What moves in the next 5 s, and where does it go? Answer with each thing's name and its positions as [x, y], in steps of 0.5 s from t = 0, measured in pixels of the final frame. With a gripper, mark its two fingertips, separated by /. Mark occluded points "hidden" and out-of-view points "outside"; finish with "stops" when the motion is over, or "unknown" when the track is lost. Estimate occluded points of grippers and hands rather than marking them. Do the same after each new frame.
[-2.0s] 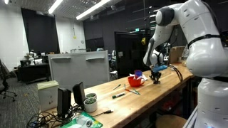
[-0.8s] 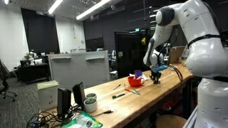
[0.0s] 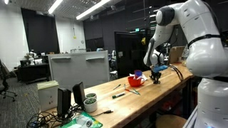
gripper: [157, 82]/[156, 83] [158, 82]/[155, 83] [158, 82]/[155, 83] [158, 82]/[155, 83] [158, 82]/[155, 83] [158, 81]/[155, 82] [157, 79]/[154, 80] [156, 76]/[153, 77] [155, 74]/[153, 74] [156, 71]/[153, 72] [156, 71]/[153, 72]

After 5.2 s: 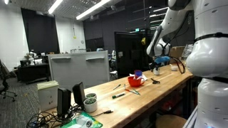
gripper: [156, 70]/[152, 72] [152, 68]/[145, 71] [146, 67]/[141, 69] [147, 66]/[144, 69] [147, 67]/[144, 69] [146, 67]/[143, 70] [143, 68]/[140, 71] [141, 68]/[138, 71] [140, 69]/[137, 72] stops

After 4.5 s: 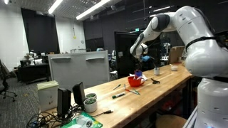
gripper: [140, 70]/[138, 72] [140, 71]/[137, 73] [140, 72]/[138, 74] [140, 73]/[138, 75] [139, 75]/[138, 76] [138, 75]/[138, 75] [137, 75]/[137, 75] [138, 75]/[137, 75] [139, 74]/[139, 74] [140, 74]/[140, 74] [142, 75]/[142, 75]

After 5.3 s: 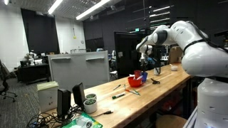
blue plastic cup: [144, 77] [144, 77] [144, 77] [142, 78] [140, 78] stops
gripper: [143, 75]/[143, 75] [144, 75]/[142, 75] [143, 75]/[141, 73] [142, 74]/[139, 73] [141, 73]/[138, 73] [141, 71]/[139, 73] [139, 70]/[140, 71] [138, 69]/[141, 70] [138, 69]/[142, 71] [139, 71]/[143, 72] [139, 72]/[145, 72]

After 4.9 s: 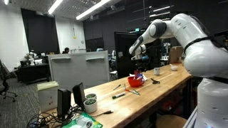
gripper: [139, 72]/[145, 72] [138, 72]/[145, 71] [137, 73]/[144, 72] [135, 74]/[143, 73] [136, 75]/[143, 74] [137, 77]/[144, 75] [137, 78]/[144, 76] [137, 79]/[144, 77] [138, 79]/[144, 78] [138, 79]/[144, 78] [137, 76]/[143, 75]

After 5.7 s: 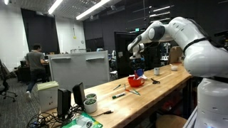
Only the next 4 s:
gripper: [137, 73]/[143, 73] [138, 72]/[145, 72] [138, 73]/[145, 73] [138, 74]/[145, 74] [137, 74]/[143, 74] [135, 73]/[141, 73] [133, 73]/[138, 73] [132, 73]/[137, 74] [134, 74]/[140, 74]

